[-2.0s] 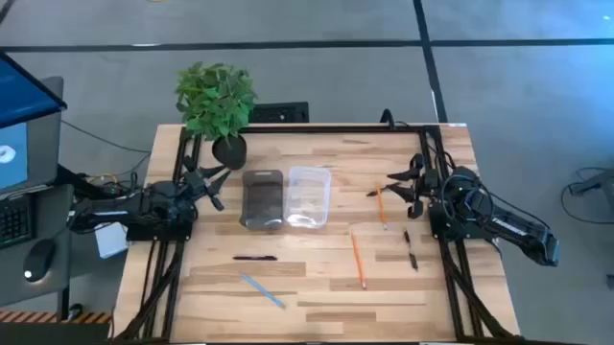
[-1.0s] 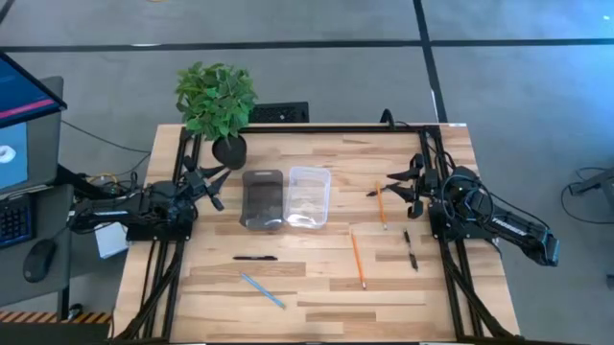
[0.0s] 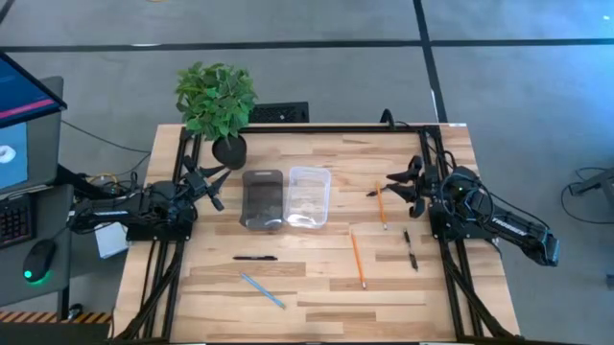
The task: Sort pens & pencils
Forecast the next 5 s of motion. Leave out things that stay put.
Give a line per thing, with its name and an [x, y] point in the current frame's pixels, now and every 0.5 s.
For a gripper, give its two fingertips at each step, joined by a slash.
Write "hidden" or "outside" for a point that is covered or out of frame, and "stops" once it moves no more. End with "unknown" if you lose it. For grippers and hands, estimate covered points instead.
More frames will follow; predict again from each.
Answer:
robot's right gripper: [386, 185]/[386, 177] [386, 179]/[387, 171] [396, 176]/[397, 159] [380, 174]/[387, 161] [371, 197]/[385, 188] [376, 212]/[392, 200] [374, 215]/[390, 203] [375, 205]/[392, 196] [372, 211]/[389, 201] [372, 204]/[389, 194] [370, 210]/[386, 202]

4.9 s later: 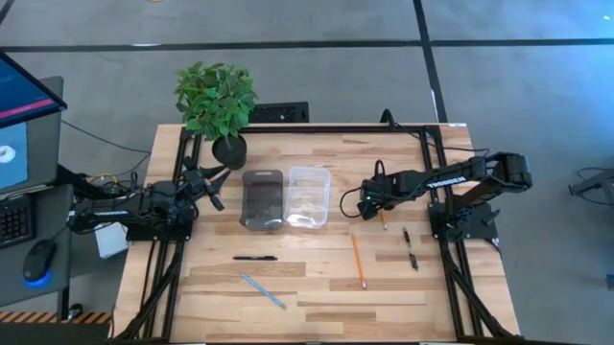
orange pencil: [381, 205] [381, 205] [381, 205] [381, 205] [381, 205] [381, 205] [366, 203] [350, 200] [329, 191] [311, 192] [306, 195]
robot's right gripper: [369, 210]/[386, 202] [369, 208]/[386, 200] [370, 208]/[385, 202] [372, 208]/[386, 202] [372, 209]/[386, 203] [376, 208]/[383, 204] [378, 205]/[380, 204] [360, 202]/[361, 201] [319, 188]/[321, 187] [302, 196]/[304, 195] [302, 194]/[303, 193]

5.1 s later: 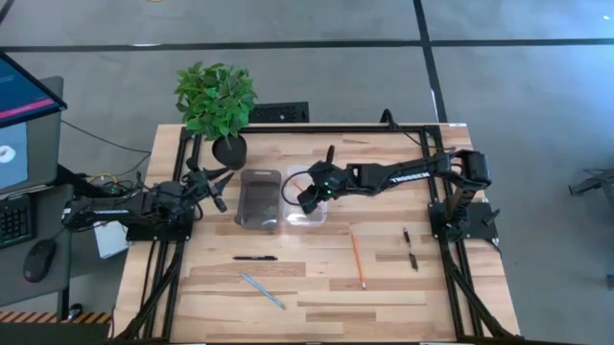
robot's right gripper: [302, 194]/[303, 193] [304, 187]/[305, 187] [309, 191]/[310, 191] [306, 188]/[308, 188] [302, 193]/[304, 193] [302, 199]/[305, 198] [306, 194]/[309, 191] [321, 196]/[324, 194] [332, 219]/[342, 211] [352, 246]/[366, 241] [382, 245]/[398, 240]

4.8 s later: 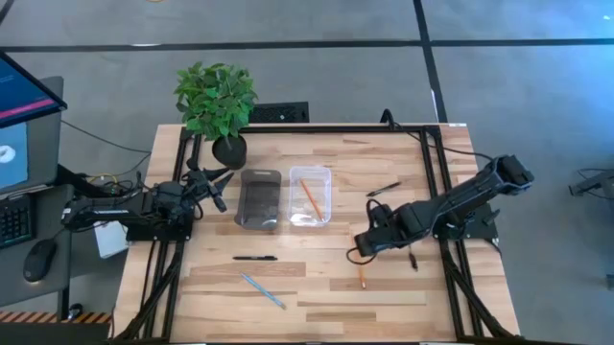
black pen: [411, 249] [411, 249] [411, 249] [411, 249] [411, 249] [411, 249] hidden hidden hidden [379, 239] [370, 239]
robot's right gripper: [372, 244]/[387, 239] [389, 247]/[405, 243] [358, 257]/[372, 253] [384, 253]/[401, 251] [400, 260]/[417, 260] [398, 262]/[414, 263] [397, 262]/[413, 261] [401, 261]/[407, 261] [401, 261]/[405, 261] [387, 255]/[390, 255] [368, 241]/[368, 241]

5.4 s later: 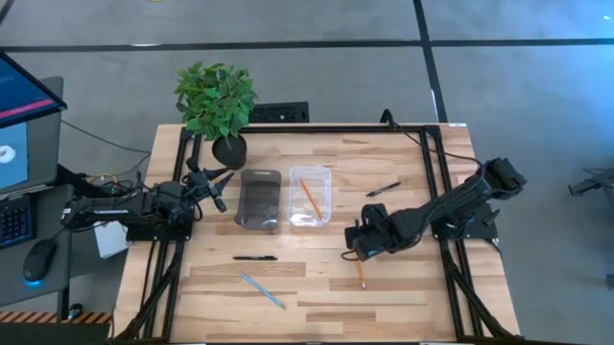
robot's right gripper: [362, 233]/[367, 232] [356, 225]/[364, 224] [353, 227]/[358, 225] [356, 226]/[357, 225] [355, 226]/[357, 226] [355, 227]/[358, 226] [355, 227]/[358, 226] [355, 226]/[357, 225] [355, 226]/[357, 225] [347, 219]/[350, 218] [300, 189]/[303, 187]

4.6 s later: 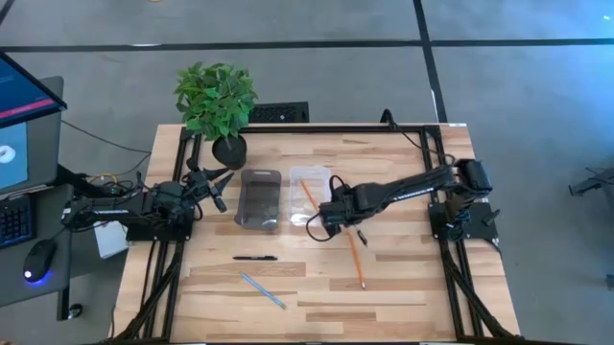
black pen: [356, 228] hidden hidden [262, 208] [259, 212] stops
robot's left gripper: [231, 169]/[234, 173] [231, 169]/[234, 173] [231, 174]/[234, 179] [231, 175]/[233, 180] [231, 175]/[233, 180] [232, 177]/[234, 182] [236, 209]/[234, 214] [237, 194]/[237, 199] [237, 196]/[237, 208] [246, 221]/[240, 235] [249, 236]/[246, 249]
robot's right gripper: [347, 216]/[349, 215] [286, 183]/[288, 181] [255, 187]/[257, 185] [249, 196]/[251, 193] [253, 197]/[255, 195] [260, 197]/[265, 189] [310, 194]/[316, 184] [356, 192]/[365, 183] stops

